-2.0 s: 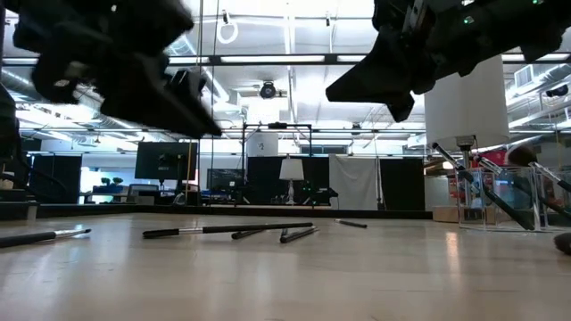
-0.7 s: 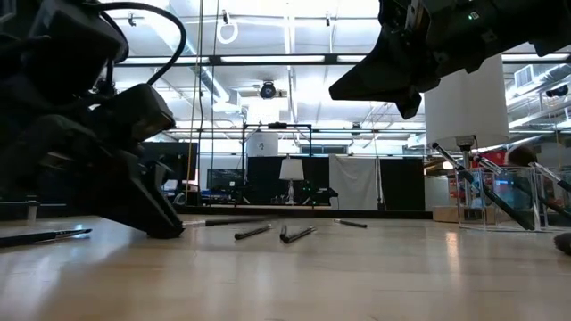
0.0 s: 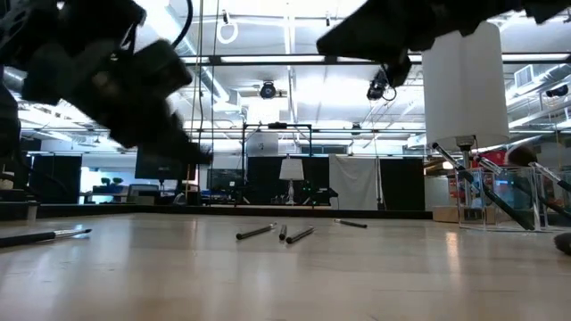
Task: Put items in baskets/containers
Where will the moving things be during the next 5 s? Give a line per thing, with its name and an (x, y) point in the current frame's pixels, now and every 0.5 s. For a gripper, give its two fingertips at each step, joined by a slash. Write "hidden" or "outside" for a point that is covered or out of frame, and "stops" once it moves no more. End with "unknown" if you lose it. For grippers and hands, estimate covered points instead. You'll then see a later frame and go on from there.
long flat makeup brush: (254, 160) (312, 103) (317, 100) (346, 65) (375, 30) (370, 51) (365, 71) (360, 95) (355, 126) (362, 119) (368, 111)
robot's left gripper: (211, 161)/(210, 160) (257, 113)/(256, 111) (261, 110)/(260, 107) (246, 107)/(241, 100) (290, 43)/(287, 20) (313, 0)/outside outside (316, 52)/(316, 51) (333, 72)/(333, 71) (332, 75)/(332, 73) (321, 61)/(321, 53)
robot's right gripper: (318, 48)/(318, 50) (288, 82)/(292, 91) (282, 109)/(284, 112) (309, 114)/(309, 114) (336, 16)/(337, 17) (328, 16)/(328, 17) (327, 28)/(327, 29) (347, 62)/(349, 76) (335, 104)/(341, 109) (331, 98)/(332, 100) (356, 95)/(357, 95)

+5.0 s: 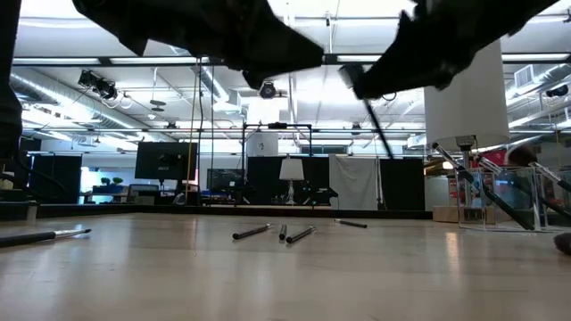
long flat makeup brush: (368, 111) (428, 131) (478, 161) (491, 172) (494, 178) (496, 184) stops
thick powder brush: (564, 243) (564, 243) (564, 243) (564, 243) (564, 243) (564, 243) (564, 243) (564, 243) (564, 243) (567, 242) (543, 242)
robot's left gripper: (321, 61)/(321, 53) (317, 101)/(319, 95) (323, 99)/(326, 92) stops
robot's right gripper: (356, 95)/(357, 95) (442, 29)/(443, 29) (460, 121)/(460, 121) (459, 152)/(461, 153) (444, 123)/(449, 128) (432, 103)/(436, 107) (376, 39)/(378, 59) (505, 78)/(493, 108) outside outside (521, 250)/(538, 258)

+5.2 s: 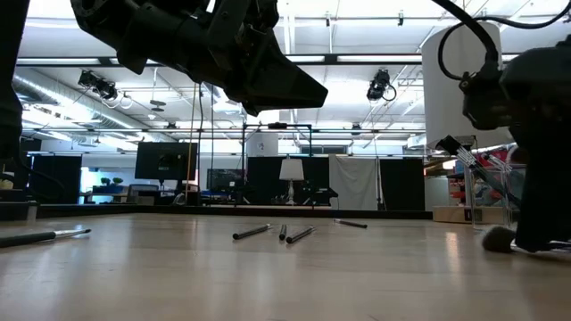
thick powder brush: (534, 243) (527, 244) (532, 244) (534, 243) (527, 212) (506, 119) hidden hidden hidden hidden (360, 78)
robot's left gripper: (323, 100)/(325, 94) (323, 100)/(325, 94) (323, 101)/(325, 94) (322, 102)/(324, 96) (320, 107)/(322, 101) (329, 98)/(329, 92) outside outside outside (382, 88)/(382, 84) (378, 100)/(379, 97)
robot's right gripper: (517, 257)/(526, 261) (538, 278)/(537, 278) (536, 250)/(535, 249) (552, 272)/(540, 267) (530, 256)/(528, 255) (440, 27)/(440, 31) outside outside outside outside (353, 50)/(359, 72)

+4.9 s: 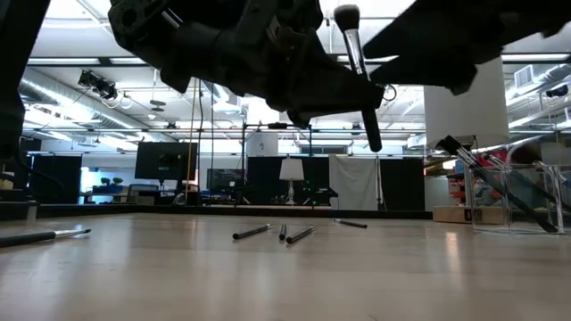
thick powder brush: (360, 78) (360, 80) (423, 78) (514, 85) (545, 129) (547, 140) (549, 155) stops
robot's left gripper: (378, 99)/(379, 96) (378, 101)/(379, 97) (376, 108)/(378, 94) (374, 114)/(376, 99) (374, 115)/(376, 100) (372, 119)/(375, 105) stops
robot's right gripper: (364, 54)/(370, 78) (339, 44)/(341, 57) (374, 19)/(374, 23) (486, 66)/(485, 68) (523, 121)/(524, 121) (522, 132)/(523, 132) (531, 151)/(534, 151) (536, 156)/(541, 156) (530, 122)/(539, 124) (503, 96)/(508, 105) (526, 146)/(526, 146)

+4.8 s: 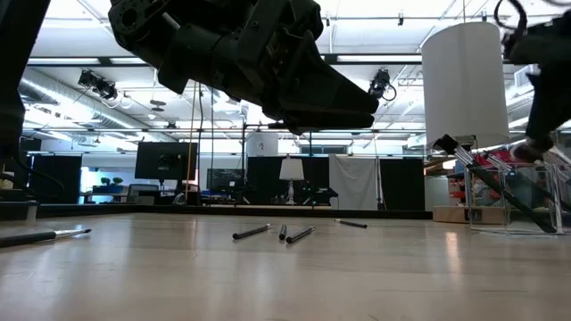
thin black makeup brush: (252, 232) (252, 232) (252, 232) (252, 232) (252, 232) (217, 226) (216, 226) (216, 226) (215, 227) stops
thin black makeup brush: (283, 233) (283, 233) (283, 233) (283, 233) (283, 233) (294, 233) stops
robot's left gripper: (371, 120)/(374, 106) (369, 121)/(372, 107) (283, 123)/(287, 121) (242, 181)/(247, 175) (261, 212)/(274, 210) (235, 241)/(241, 244) (234, 252)/(235, 254) (227, 243)/(223, 246) (209, 247)/(203, 251) stops
robot's right gripper: (529, 137)/(533, 138) (495, 128)/(496, 129) outside (311, 60)/(316, 68) (315, 56)/(322, 72) (320, 58)/(326, 73) stops

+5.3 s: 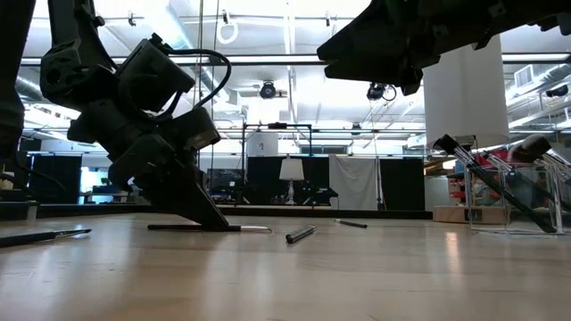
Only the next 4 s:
thin black makeup brush: (210, 228) (210, 228) (212, 227) (211, 227) (205, 226) (218, 169) (237, 98) (247, 51) (247, 43)
robot's left gripper: (209, 247)/(208, 247) (225, 232)/(221, 234) (239, 235)/(236, 237) (236, 251)/(235, 251) (240, 233)/(239, 234) (255, 202)/(255, 202) (278, 72)/(277, 71) (285, 18)/(284, 16) (285, 19)/(284, 16)
robot's right gripper: (319, 54)/(326, 72) (319, 55)/(325, 72) (318, 54)/(325, 72) (318, 54)/(325, 72) (318, 54)/(325, 72) (320, 59)/(326, 77) (331, 89)/(336, 106) (297, 28)/(304, 49) outside/(302, 13)

